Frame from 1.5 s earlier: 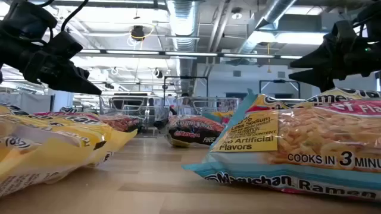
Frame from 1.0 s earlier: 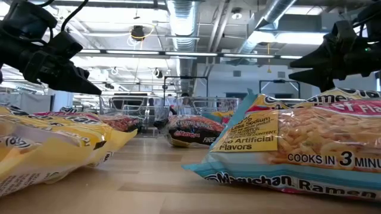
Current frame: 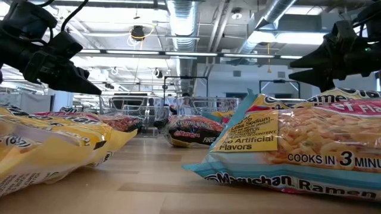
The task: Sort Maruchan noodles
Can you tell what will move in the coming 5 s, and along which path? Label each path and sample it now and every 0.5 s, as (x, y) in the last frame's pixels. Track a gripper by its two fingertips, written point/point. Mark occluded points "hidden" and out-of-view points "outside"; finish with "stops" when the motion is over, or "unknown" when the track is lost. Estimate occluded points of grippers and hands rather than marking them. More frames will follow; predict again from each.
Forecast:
robot's right gripper: (289, 68)/(288, 80) (289, 68)/(288, 80) (289, 68)/(288, 80) (289, 68)/(288, 80) (289, 67)/(288, 79) (293, 22)/(289, 35) outside/(296, 14) (295, 2)/(295, 17) (297, 16)/(294, 34) (318, 41)/(313, 60) (342, 80)/(333, 94)

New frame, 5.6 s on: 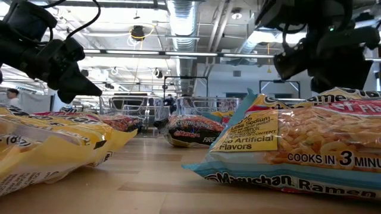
black and orange noodle packet: hidden hidden hidden (324, 107) (306, 93) (284, 76) (261, 58) (260, 73) (260, 87) hidden hidden
robot's right gripper: (346, 122)/(341, 126) (345, 136)/(343, 136) (342, 129)/(342, 130) (331, 104)/(331, 104) (317, 67)/(317, 67) (281, 47)/(281, 47) (262, 53)/(262, 53) (258, 60)/(258, 60) (260, 84)/(260, 84) (258, 99)/(258, 99) (261, 106)/(261, 106)

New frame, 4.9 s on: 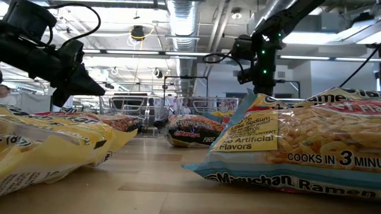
robot's left gripper: (104, 93)/(104, 93) (104, 93)/(104, 93) (104, 93)/(104, 93) (104, 92)/(104, 92) (106, 88)/(107, 87) (111, 76)/(113, 67) (109, 34)/(109, 25) (98, 7)/outside (84, 7)/outside (80, 37)/(74, 24) (79, 77)/(72, 68)
robot's right gripper: (261, 105)/(261, 105) (261, 109)/(261, 109) (261, 110)/(262, 108) (255, 98)/(257, 96) (248, 78)/(250, 77) (235, 49)/(238, 50) (224, 12)/(226, 15) outside outside outside outside

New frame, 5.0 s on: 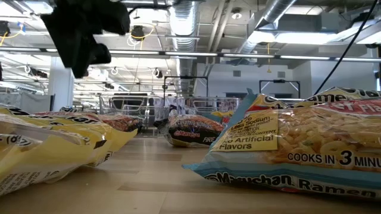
blue-edged ramen packet: (61, 128) (61, 128) (60, 129) (58, 131) (54, 125) (63, 93) (102, 73) (132, 65) (143, 68) (147, 82) (147, 99)
robot's left gripper: (79, 77)/(72, 68) (71, 107)/(64, 102) (69, 123)/(61, 122) (55, 130)/(54, 130) (52, 115)/(52, 115) (79, 74)/(79, 74) (111, 54)/(111, 54) (136, 54)/(136, 54) (143, 56)/(143, 56) (146, 74)/(146, 74) (147, 91)/(147, 91)
robot's right gripper: outside outside outside outside outside outside outside (227, 9)/(230, 11) (231, 25)/(234, 27) (234, 33)/(236, 34) (237, 37)/(239, 37)

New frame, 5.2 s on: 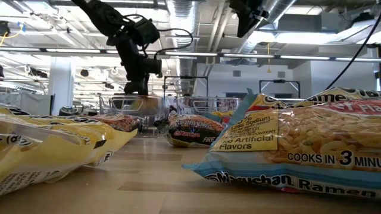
blue-edged ramen packet: (146, 106) (145, 111) (143, 113) (142, 115) (140, 120) stops
robot's left gripper: (147, 97)/(147, 97) (146, 101)/(146, 101) (143, 104)/(143, 104) (142, 106)/(142, 106) (141, 106)/(141, 109) (140, 97)/(141, 99) (151, 67)/(152, 66) (140, 48)/(141, 45) (129, 23)/(128, 18) outside outside
robot's right gripper: (237, 37)/(239, 38) (237, 37)/(239, 37) (237, 37)/(239, 37) (237, 37)/(239, 37) (237, 37)/(239, 37) (236, 36)/(238, 36) (242, 36)/(245, 39) (250, 21)/(254, 30) outside/(263, 2) outside outside

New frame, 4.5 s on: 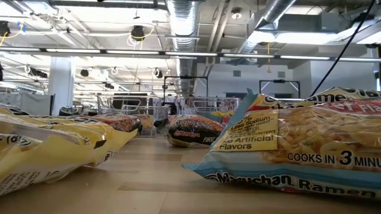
yellow ramen packet: (48, 149) (48, 149) (48, 149) (49, 149) (49, 149) (49, 149) (49, 149) (48, 149) (40, 146) (65, 122) (146, 65)
robot's right gripper: outside outside outside outside/(118, 21) (105, 45)/(113, 68) (66, 32)/(85, 59) (47, 83)/(74, 102) (40, 130)/(72, 143) (62, 142)/(64, 143) (108, 99)/(108, 99) (175, 49)/(175, 49)

